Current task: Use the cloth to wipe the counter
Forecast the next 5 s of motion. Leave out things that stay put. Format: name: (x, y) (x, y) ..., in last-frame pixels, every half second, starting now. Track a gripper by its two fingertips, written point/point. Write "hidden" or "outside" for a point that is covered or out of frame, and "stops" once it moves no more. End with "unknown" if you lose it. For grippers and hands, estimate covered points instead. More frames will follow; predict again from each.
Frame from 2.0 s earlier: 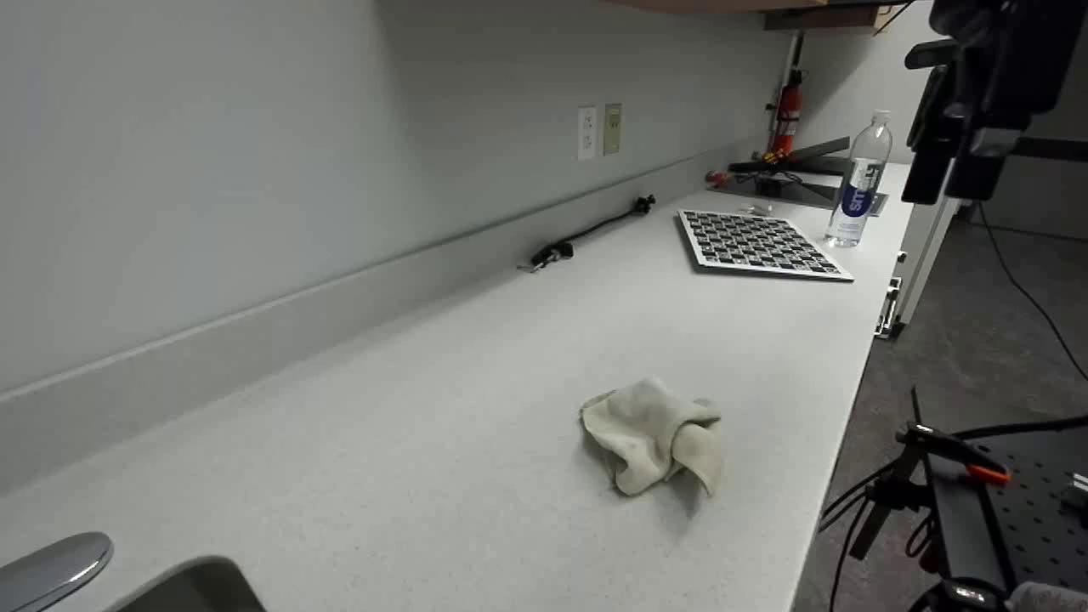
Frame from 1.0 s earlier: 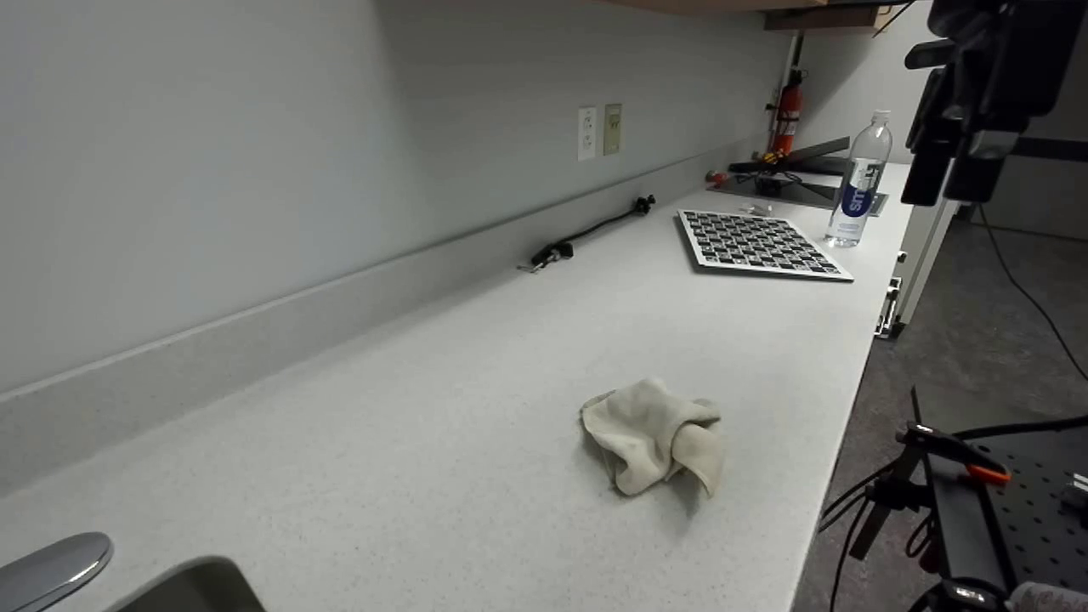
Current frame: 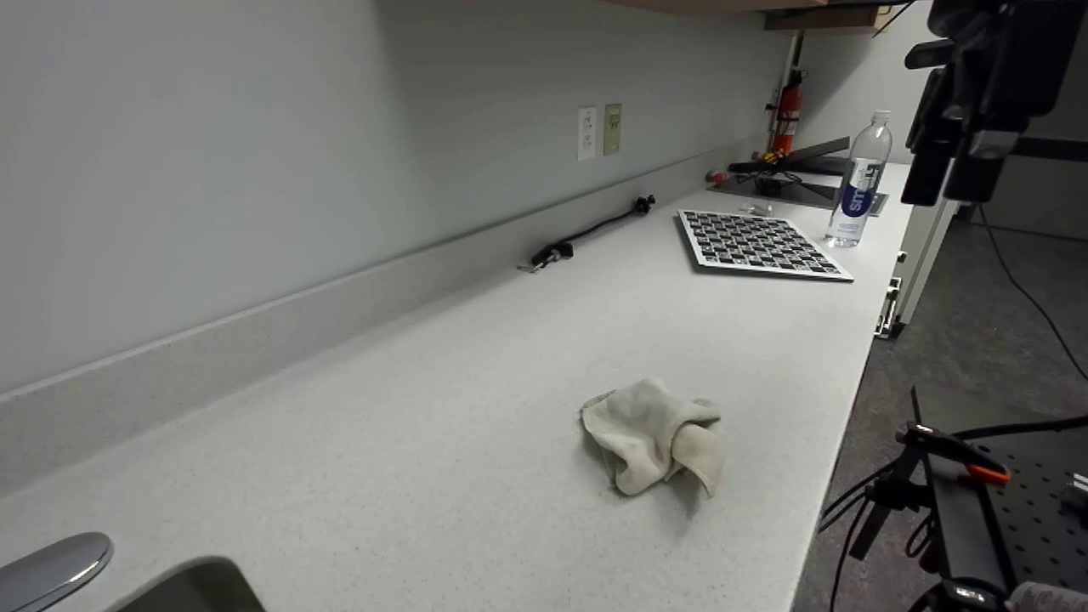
gripper: (918, 202)/(961, 199) (918, 202)/(961, 199) (918, 202)/(961, 199) (902, 198)/(940, 196) (743, 196)/(739, 202) (748, 197)/(744, 203) (726, 241)/(710, 265) (727, 333)/(705, 368) (723, 374)/(696, 412) (727, 365)/(706, 409) (705, 399)/(689, 452)

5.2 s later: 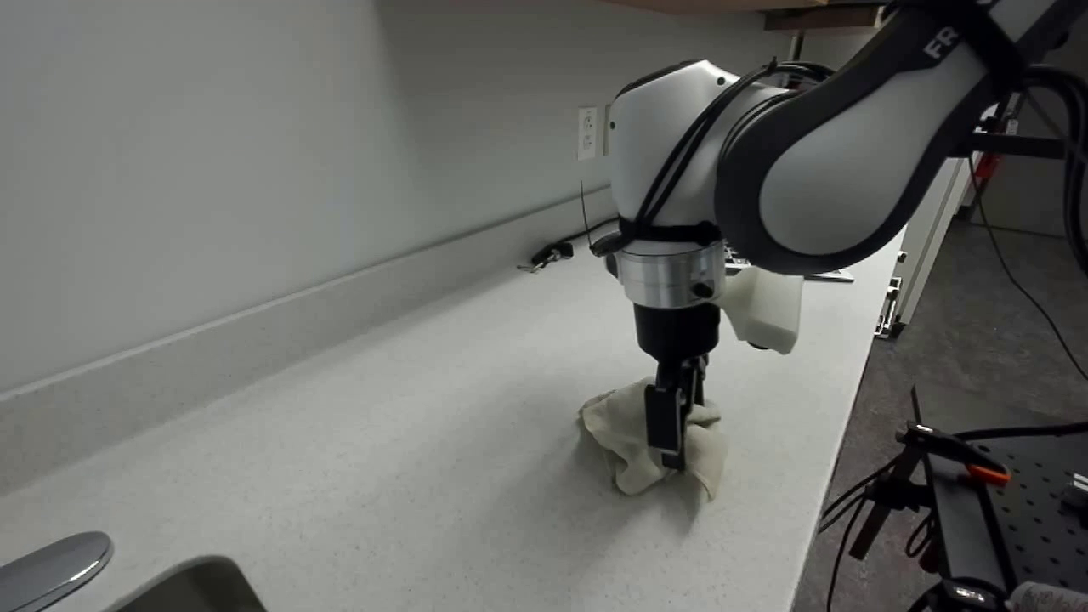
beige cloth: (655, 437) (642, 444) (629, 450) (587, 519) (554, 588) (573, 474) (590, 426) (591, 522) (605, 608) (621, 563) (619, 442)
gripper: (693, 409)/(676, 463) (674, 427)/(657, 467) (643, 455)/(639, 467) (600, 543)/(599, 557) (584, 606)/outside (592, 459)/(589, 469) (610, 407)/(606, 414) (615, 526)/(614, 540) outside (648, 547)/(649, 562) (641, 421)/(639, 430)

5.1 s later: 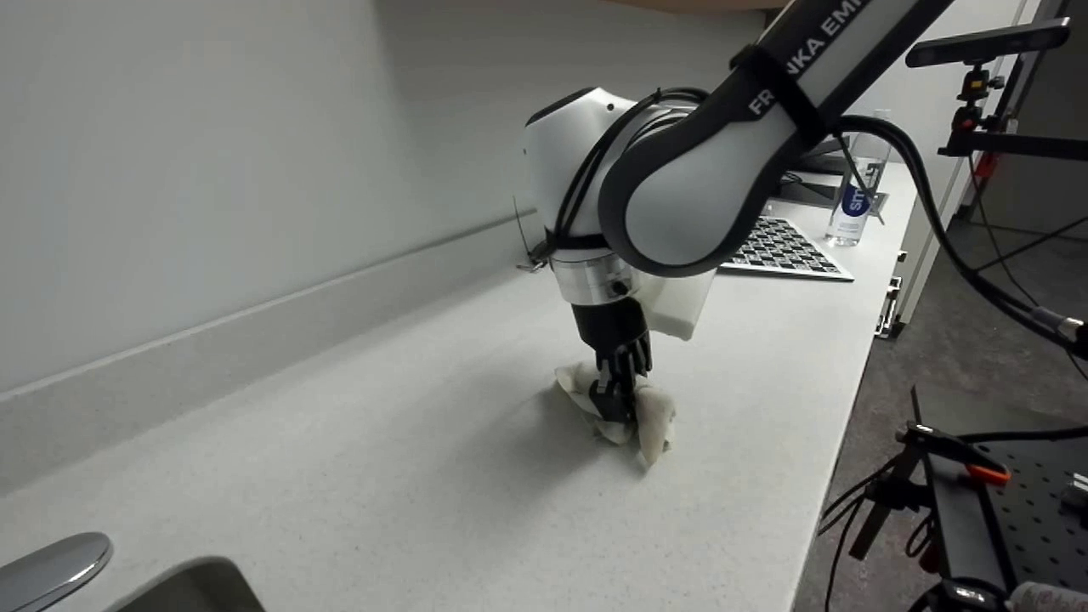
beige cloth: (619, 410) (564, 453) (481, 490) (532, 406) (561, 398) (572, 443) (571, 510) (592, 520) (607, 527) stops
gripper: (637, 414)/(634, 422) (583, 458)/(578, 467) (500, 490)/(493, 501) (538, 414)/(532, 423) (589, 378)/(584, 385) (580, 463)/(574, 472) (587, 519)/(582, 532) (654, 496)/(649, 559) (745, 438)/(764, 528) (799, 375)/(820, 462) (807, 363)/(827, 448)

